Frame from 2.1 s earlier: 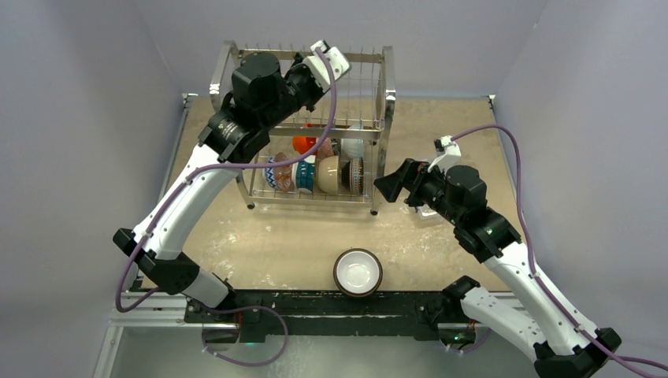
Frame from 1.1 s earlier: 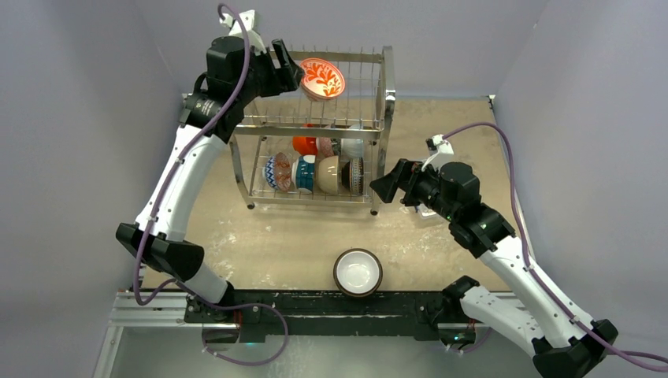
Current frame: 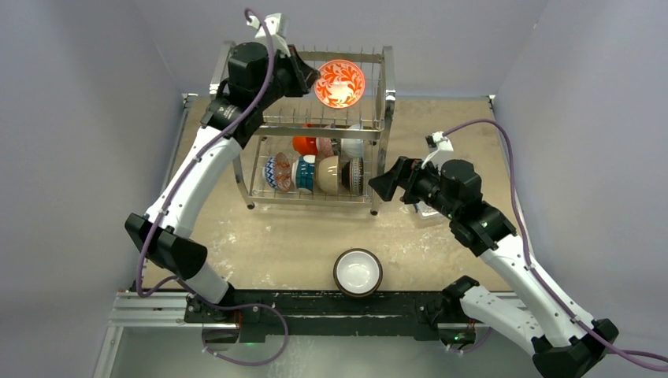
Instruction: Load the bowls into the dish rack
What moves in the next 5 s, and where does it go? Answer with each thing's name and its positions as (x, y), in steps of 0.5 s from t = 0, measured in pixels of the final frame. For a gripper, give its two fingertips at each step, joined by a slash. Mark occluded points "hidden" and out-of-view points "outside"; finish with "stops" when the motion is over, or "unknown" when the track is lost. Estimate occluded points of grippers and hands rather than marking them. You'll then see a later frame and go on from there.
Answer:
orange and white patterned bowl: (339, 84) (346, 89) (346, 93) (336, 83) (335, 79) (335, 79) (340, 82) (351, 89) (354, 95) (355, 99) (353, 103)
robot's left gripper: (318, 73)/(319, 73) (325, 71)/(326, 72) (330, 75)/(331, 76) (334, 81)/(336, 82) (310, 58)/(339, 67) (304, 80)/(324, 74) (320, 79)/(321, 79) (331, 76)/(333, 76) (335, 80)/(337, 81) (339, 91)/(341, 93) (339, 105)/(341, 107)
robot's right gripper: (371, 180)/(396, 179) (369, 153)/(394, 151) (366, 120)/(393, 116) (366, 100)/(395, 96) (364, 100)/(392, 95) (362, 106)/(389, 100) (361, 107)/(389, 102) (361, 107)/(389, 102) (360, 105)/(388, 100) (359, 96)/(386, 89) (349, 96)/(374, 90)

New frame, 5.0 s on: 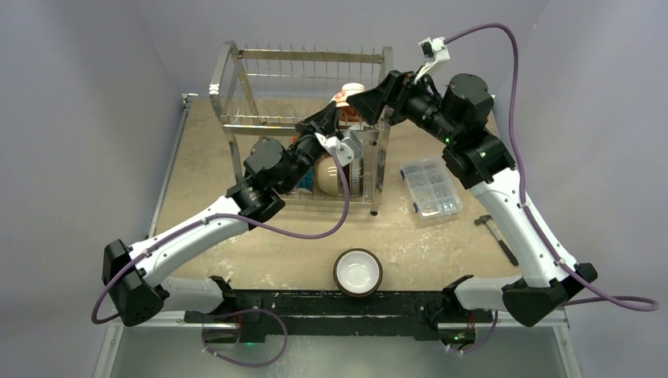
robot's left gripper: (339, 104)/(341, 105) (339, 115)/(340, 117) (345, 122)/(357, 147) (313, 135)/(338, 173) (293, 192)/(322, 206) (305, 235)/(330, 236) (340, 246)/(352, 249) (346, 266)/(358, 272) (337, 264)/(351, 270) stops
robot's right gripper: (350, 96)/(374, 90) (348, 98)/(371, 91) (346, 102)/(369, 95) (354, 104)/(379, 97) (385, 162)/(410, 157) (374, 224)/(395, 224) (370, 247)/(385, 248) (370, 254)/(383, 255) stops

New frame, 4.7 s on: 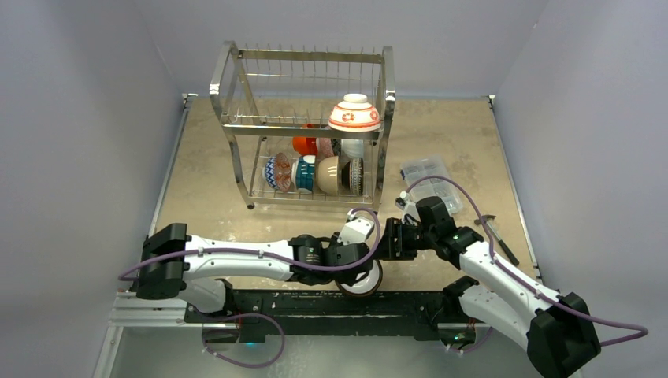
robot's left gripper: (342, 263)/(354, 270) (339, 266)/(352, 273) (345, 270)/(357, 276) (348, 271)/(360, 277) (351, 270)/(365, 276) (364, 270)/(377, 274) (367, 270)/(378, 273) (365, 265)/(376, 268) (359, 259)/(372, 266) (347, 264)/(360, 272) (343, 261)/(357, 270)
robot's right gripper: (371, 256)/(382, 257) (371, 256)/(382, 257) (371, 256)/(381, 257) (369, 259)/(383, 260) (374, 265)/(386, 265) (369, 265)/(382, 266) (365, 259)/(376, 260) (365, 252)/(378, 249) (371, 234)/(388, 232) (372, 239)/(390, 240) (372, 244)/(389, 244)

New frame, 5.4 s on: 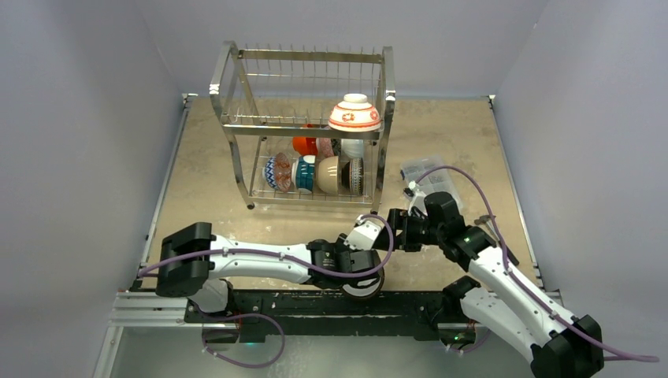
small white bowl: (360, 276) (360, 276) (359, 278) (360, 280) (373, 284) (371, 284) (365, 282) stops
robot's left gripper: (342, 262)/(355, 269) (344, 265)/(356, 273) (348, 274)/(360, 281) (356, 275)/(367, 279) (371, 278)/(380, 282) (370, 278)/(379, 281) (362, 272)/(373, 275) (349, 263)/(362, 267) (345, 268)/(356, 274) (339, 258)/(353, 267) (343, 265)/(347, 268)
robot's right gripper: (371, 244)/(387, 245) (370, 248)/(386, 248) (371, 260)/(385, 260) (370, 263)/(383, 262) (367, 262)/(378, 257) (368, 266)/(378, 263) (365, 266)/(374, 265) (367, 250)/(379, 248) (375, 255)/(386, 254) (374, 257)/(387, 256) (369, 265)/(386, 263)

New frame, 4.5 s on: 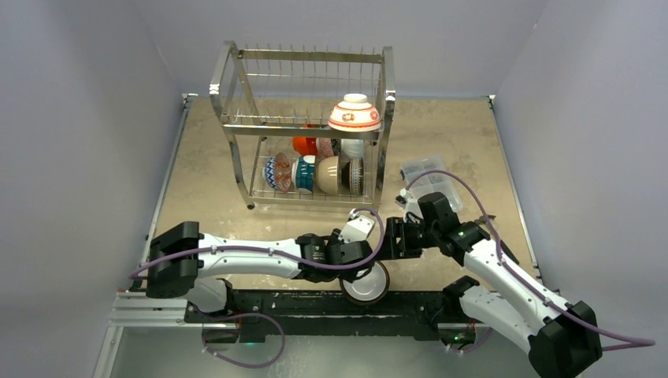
small white bowl: (364, 280) (367, 278) (350, 260) (343, 253) (343, 252) (345, 250) (344, 235) (355, 212) stops
dark brown bowl with tan inside: (364, 281) (367, 280) (351, 262) (344, 256) stops
robot's left gripper: (339, 258)/(353, 267) (344, 265)/(347, 267) (332, 251)/(334, 252) (324, 247)/(326, 247) (324, 244)/(326, 245) (321, 240)/(341, 243) (317, 228)/(347, 230) (327, 223)/(348, 219) (343, 223)/(358, 219) stops
robot's right gripper: (374, 257)/(387, 256) (369, 265)/(386, 263) (363, 249)/(381, 245) (357, 244)/(368, 242) (353, 244)/(362, 243) (355, 250)/(356, 250) (353, 230)/(353, 230) (367, 208)/(367, 208) stops

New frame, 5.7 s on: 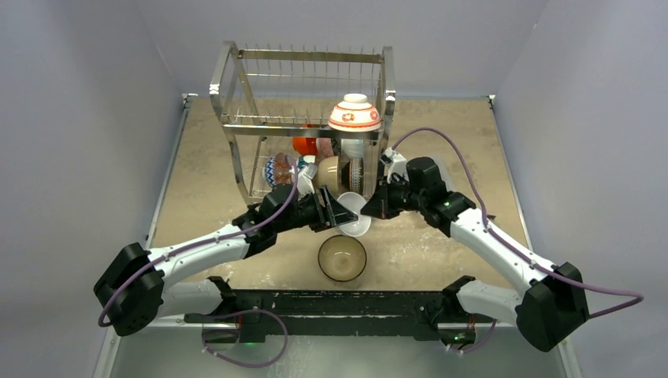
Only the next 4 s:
small white bowl: (352, 214) (351, 212) (334, 209) (321, 185) (315, 162) (302, 121) (289, 76) (280, 66) (291, 77)
robot's left gripper: (347, 220)/(357, 217) (347, 219)/(357, 216) (330, 214)/(339, 210) (311, 190)/(321, 186) (312, 171)/(320, 166) (295, 131)/(298, 126) (289, 83)/(293, 76) (276, 68)/(288, 63) (289, 81)/(307, 87)
robot's right gripper: (362, 211)/(362, 210) (352, 212)/(370, 206) (353, 204)/(372, 197) (351, 191)/(369, 184) stops

